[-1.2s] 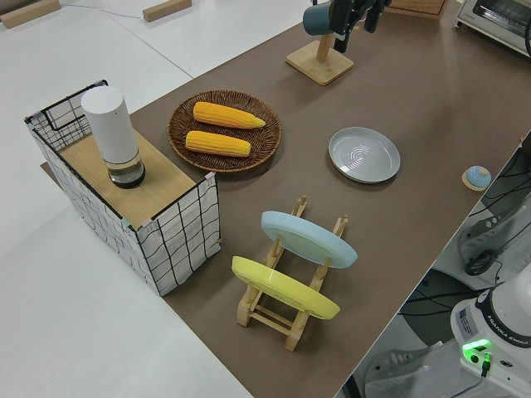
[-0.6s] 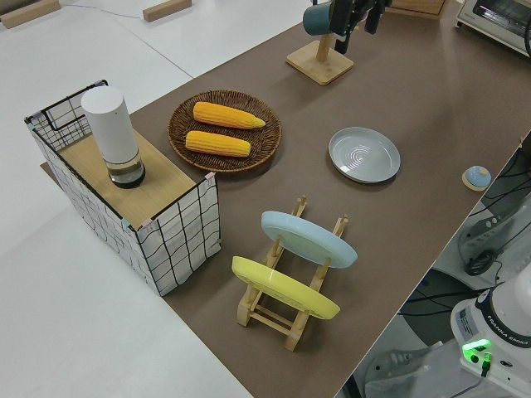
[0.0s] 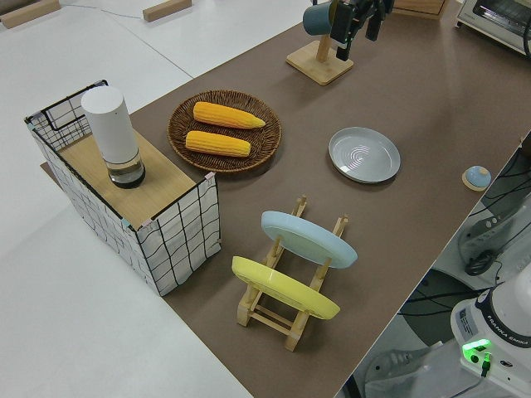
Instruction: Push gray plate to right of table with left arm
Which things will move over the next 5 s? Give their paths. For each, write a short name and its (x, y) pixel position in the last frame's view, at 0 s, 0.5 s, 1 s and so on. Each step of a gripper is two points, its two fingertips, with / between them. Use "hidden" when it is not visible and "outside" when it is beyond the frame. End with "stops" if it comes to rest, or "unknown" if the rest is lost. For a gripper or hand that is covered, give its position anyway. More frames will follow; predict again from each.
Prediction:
gray plate: (365, 154) (365, 154) (365, 154) (365, 154) (365, 154) (365, 154) (369, 150) (379, 139) (388, 128) (401, 114) (416, 99)
black robot gripper: (342, 59)/(371, 40) (347, 87)/(374, 67) (351, 116)/(378, 95) (350, 145)/(376, 124) (348, 174)/(373, 153) (347, 181)/(369, 161) (351, 179)/(369, 163) (363, 164)/(375, 153) (374, 149)/(382, 143) (389, 134)/(395, 129) (405, 119)/(410, 114)

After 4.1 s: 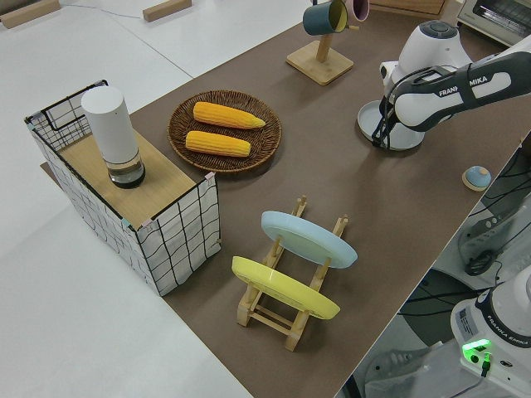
gray plate: (391, 125) (405, 110) (420, 95) (433, 81) (438, 79) stops
black robot gripper: (377, 145)/(383, 140) (393, 130)/(399, 125) (409, 115)/(414, 110) (424, 100)/(428, 95) (429, 98)/(433, 93) (425, 97)/(433, 87) (418, 95)/(430, 79) (404, 85)/(418, 67) (384, 86)/(402, 67) (365, 85)/(386, 65) (347, 70)/(372, 51)

